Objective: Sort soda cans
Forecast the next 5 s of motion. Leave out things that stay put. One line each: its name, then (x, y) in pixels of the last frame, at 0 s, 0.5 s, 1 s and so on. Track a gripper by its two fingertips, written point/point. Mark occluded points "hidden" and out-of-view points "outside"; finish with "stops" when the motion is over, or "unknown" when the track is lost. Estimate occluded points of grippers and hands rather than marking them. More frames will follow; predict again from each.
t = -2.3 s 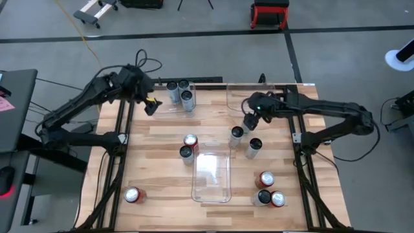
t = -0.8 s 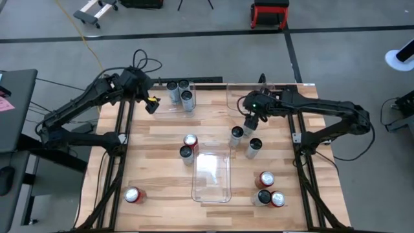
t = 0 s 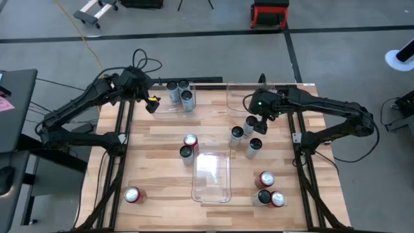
slim silver can with black top: (249, 126) (249, 126) (249, 127) (249, 127) (249, 127) (246, 124) (242, 117) (209, 114) (191, 118) (182, 119) (182, 118)
robot's left gripper: (151, 88)/(161, 99) (150, 89)/(160, 100) (149, 91)/(159, 102) (149, 92)/(159, 103) (149, 91)/(159, 102) (154, 93)/(163, 104) (168, 102)/(175, 115) (176, 105)/(182, 119) (183, 111)/(187, 126) stops
robot's right gripper: (251, 124)/(256, 109) (252, 125)/(257, 109) (248, 128)/(251, 111) (250, 130)/(254, 114) (248, 128)/(251, 116) (247, 127)/(250, 118) (240, 120)/(243, 110) (214, 116)/(217, 105) (195, 122)/(197, 112) (184, 122)/(185, 111) (184, 123)/(185, 112)

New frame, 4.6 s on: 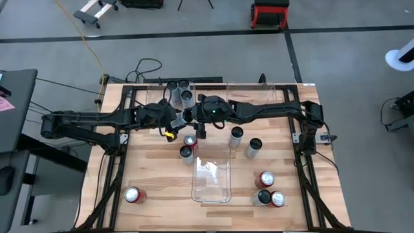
slim silver can with black top: (181, 119) (182, 118) (182, 112) (175, 101) (169, 97) (172, 99) (176, 100) stops
robot's left gripper: (182, 112)/(186, 126) (183, 113)/(186, 123) (183, 105)/(188, 115) (176, 95)/(183, 103) (166, 92)/(174, 98) (171, 91)/(179, 96) (174, 95)/(182, 100) (173, 95)/(183, 101) (171, 94)/(181, 102) (161, 94)/(170, 104) (167, 111)/(169, 128)
robot's right gripper: (184, 123)/(185, 112) (184, 124)/(185, 113) (187, 121)/(189, 108) (196, 120)/(197, 106) (200, 115)/(202, 102) (201, 111)/(204, 98) (202, 113)/(205, 100) (204, 115)/(207, 103) (212, 114)/(215, 101) (235, 107)/(242, 94) (254, 117)/(263, 107)

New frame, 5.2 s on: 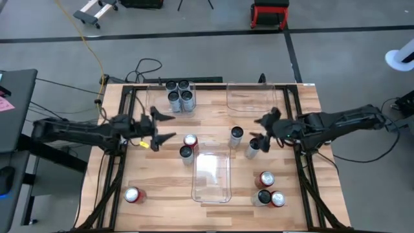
slim silver can with black top: (235, 137) (235, 137) (239, 135) (239, 135) (239, 133) (249, 112) (256, 99) (259, 97) (261, 91) stops
robot's left gripper: (175, 118)/(176, 134) (189, 125)/(189, 141) (193, 126)/(193, 142) (192, 124)/(193, 141) (191, 119)/(193, 135) (185, 112)/(189, 128) (181, 112)/(185, 127) stops
robot's right gripper: (248, 133)/(254, 121) (239, 138)/(242, 125) (236, 138)/(238, 123) (238, 139)/(241, 124) (239, 134)/(241, 124) (243, 121)/(246, 113) (260, 95)/(266, 88) (258, 97)/(264, 91) (258, 87)/(265, 82) (260, 85)/(266, 81) (261, 84)/(271, 78)

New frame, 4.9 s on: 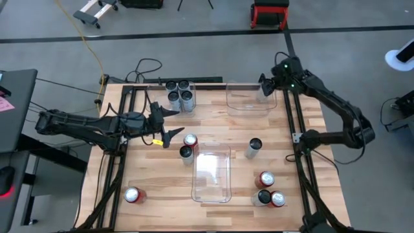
robot's right gripper: (260, 85)/(270, 79) (263, 92)/(273, 83) (257, 126)/(261, 113) (246, 142)/(251, 128) (252, 153)/(255, 138) (251, 153)/(255, 138) (251, 153)/(255, 138) (250, 153)/(254, 138) (251, 147)/(256, 132) (248, 141)/(253, 126) (253, 149)/(258, 131)

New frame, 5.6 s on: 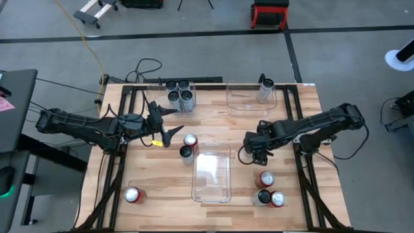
slim silver can with black top: (252, 147) (257, 132) (262, 117) (267, 99) (267, 96) (268, 98) stops
robot's left gripper: (178, 110)/(184, 125) (178, 111)/(184, 126) (178, 112)/(184, 127) (178, 112)/(184, 126) (178, 112)/(184, 127) (178, 112)/(184, 126) (178, 111)/(184, 126) (178, 111)/(184, 126) (177, 113)/(182, 128) (176, 121)/(181, 136) (177, 144)/(180, 159)
robot's right gripper: (254, 154)/(257, 136) (251, 148)/(254, 137) (257, 130)/(260, 120) (269, 101)/(276, 93) (266, 96)/(273, 89) (269, 98)/(275, 91) (267, 101)/(274, 93) (264, 100)/(273, 91) (265, 90)/(276, 83) (265, 96)/(273, 87) (248, 121)/(250, 109)

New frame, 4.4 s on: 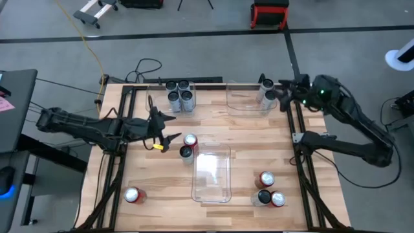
slim silver can with black top: (187, 155) (187, 155) (187, 155) (187, 154) (187, 152) (185, 141) (192, 127) (212, 106) (231, 90) (241, 87) (244, 88)
robot's left gripper: (177, 118)/(182, 133) (177, 142)/(180, 157) (180, 147)/(184, 161) (186, 142)/(192, 157) (188, 142)/(193, 153) (183, 130)/(188, 140) (189, 116)/(193, 128) (210, 93)/(212, 104) (233, 78)/(235, 89) (242, 76)/(244, 86) (248, 75)/(252, 83)
robot's right gripper: (268, 90)/(277, 81) (250, 118)/(254, 106) (241, 130)/(243, 116) (236, 128)/(240, 116) (236, 129)/(239, 116) (236, 131)/(238, 117) (242, 125)/(244, 111) (242, 120)/(246, 107) (245, 113)/(250, 102) (246, 109)/(253, 98) (247, 109)/(253, 98)

